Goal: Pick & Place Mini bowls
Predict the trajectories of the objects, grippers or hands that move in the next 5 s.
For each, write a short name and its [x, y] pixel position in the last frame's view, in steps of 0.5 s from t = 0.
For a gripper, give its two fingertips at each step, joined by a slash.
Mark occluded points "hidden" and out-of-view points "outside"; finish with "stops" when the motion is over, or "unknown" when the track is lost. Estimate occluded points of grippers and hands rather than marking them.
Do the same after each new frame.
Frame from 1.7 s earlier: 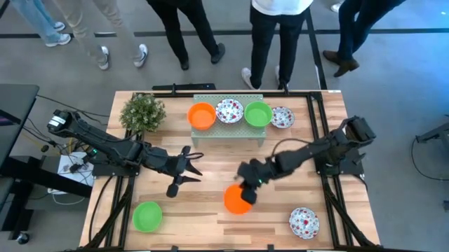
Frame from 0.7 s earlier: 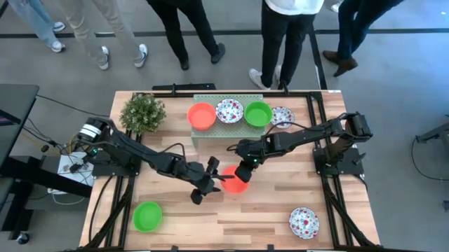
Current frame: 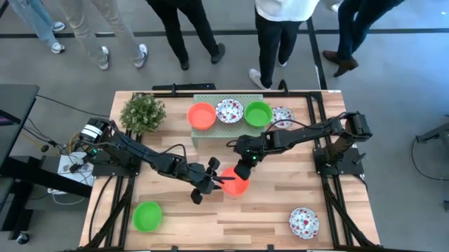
orange bowl: [234, 181] [232, 181] [227, 184] [208, 182] [196, 135] [199, 113] [200, 114] stops
robot's left gripper: [224, 184]/[222, 188] [222, 188]/[222, 188] [219, 193]/[219, 193] [201, 201]/[201, 201] [193, 151]/[193, 151] [196, 124]/[196, 124] [197, 127]/[197, 127] [197, 126]/[197, 127] [200, 123]/[200, 128] [206, 139]/[205, 145] [206, 152]/[204, 158]
robot's right gripper: [236, 171]/[236, 170] [233, 172]/[233, 172] [229, 173]/[231, 170] [233, 179]/[234, 175] [238, 191]/[238, 187] [252, 156]/[252, 154] [252, 152]/[253, 151] [251, 153]/[252, 152] [251, 153]/[251, 152] [251, 153]/[251, 152] [249, 158]/[250, 155]

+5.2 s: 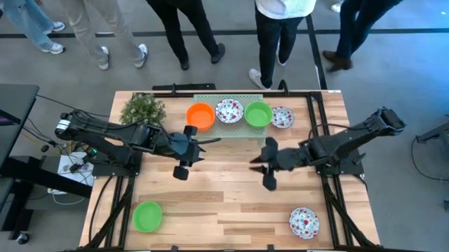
robot's right gripper: [249, 168]/[250, 163] [265, 172]/[266, 166] [282, 139]/[285, 134] [284, 132]/[286, 127] [284, 129]/[286, 124] [287, 127]/[289, 123] [298, 118]/[303, 116] [293, 118]/[298, 117] [289, 117]/[294, 117] [290, 117]/[291, 117] [298, 120]/[298, 120]

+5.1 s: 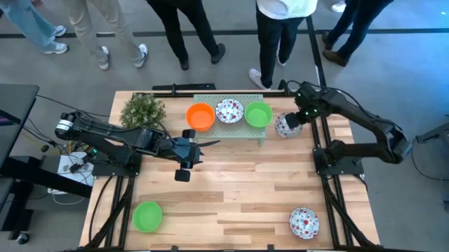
white floral bowl: [288, 125] [288, 135] [269, 131] [249, 127] [235, 111] [234, 108] [233, 110] stops
robot's right gripper: [298, 120]/[298, 120] [297, 129]/[298, 129] [284, 140]/[284, 140] [256, 127]/[256, 127] [245, 104]/[245, 104] [244, 103]/[244, 103] [244, 104]/[244, 104] [240, 105]/[240, 105] [240, 106]/[241, 106] [236, 104]/[238, 102] [236, 101]/[240, 98]

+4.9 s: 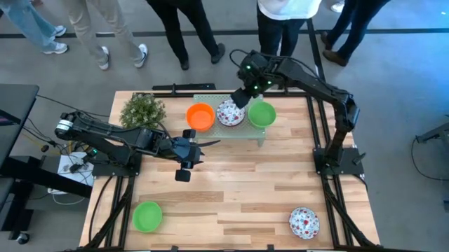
white floral bowl: [304, 223] [304, 223] [304, 223] [304, 223] [304, 223] [304, 223] [304, 223] hidden hidden [311, 217] [291, 203]
robot's left gripper: [204, 155]/[203, 161] [197, 162]/[196, 168] [175, 181]/[175, 187] [176, 188]/[176, 194] [180, 184]/[180, 190] [184, 181]/[184, 187] [185, 182]/[185, 188] stops
robot's right gripper: [236, 100]/[239, 97] [246, 126]/[248, 121] [249, 156]/[249, 151] [273, 189]/[273, 184] [290, 223]/[292, 219] [293, 234]/[296, 230] [291, 231]/[294, 228] [295, 224]/[298, 220] [295, 223]/[298, 220] [298, 221]/[300, 219] [295, 217]/[295, 217]

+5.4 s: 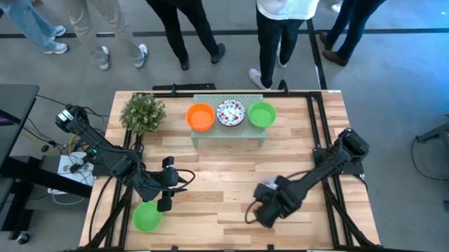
white floral bowl: [274, 192] [241, 170] [226, 139] [232, 109] stops
robot's left gripper: [187, 183]/[187, 189] [188, 181]/[188, 188] [188, 180]/[188, 187] [188, 180]/[188, 187] [188, 180]/[188, 187] [189, 181]/[188, 187] [189, 181]/[189, 187] [189, 181]/[189, 187] [187, 186]/[187, 192] [173, 200]/[173, 206] [153, 219]/[156, 223]
robot's right gripper: [269, 202]/[270, 202] [241, 183]/[241, 183] [228, 155]/[228, 155] [232, 123]/[232, 123] [236, 119]/[236, 119] [232, 123]/[232, 122] [233, 125]/[233, 123] [229, 125]/[229, 121] [233, 134]/[233, 128] [248, 168]/[247, 165] [246, 175]/[245, 171]

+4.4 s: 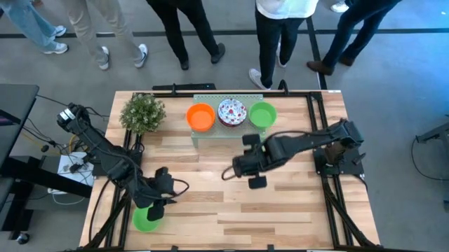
green bowl: [147, 217] [147, 217] [147, 217] [150, 215] [164, 207] [184, 196] [193, 191] [199, 190] [206, 188] [221, 174] [242, 147]
robot's left gripper: [178, 195]/[177, 201] [152, 218]/[155, 222] [158, 219]/[161, 222] [158, 219]/[160, 221] [169, 219]/[169, 219] [182, 206]/[182, 206] [185, 205]/[185, 205] [191, 199]/[191, 199] [200, 195]/[198, 200] [207, 180]/[206, 188] [207, 179]/[206, 187]
robot's right gripper: [246, 161]/[246, 157] [248, 174]/[247, 171] [242, 170]/[242, 167] [233, 156]/[233, 152] [222, 188]/[219, 184] [215, 206]/[209, 200] [204, 197]/[198, 188] [209, 198]/[205, 192] [213, 199]/[212, 199] [226, 200]/[226, 200] [268, 168]/[268, 168]

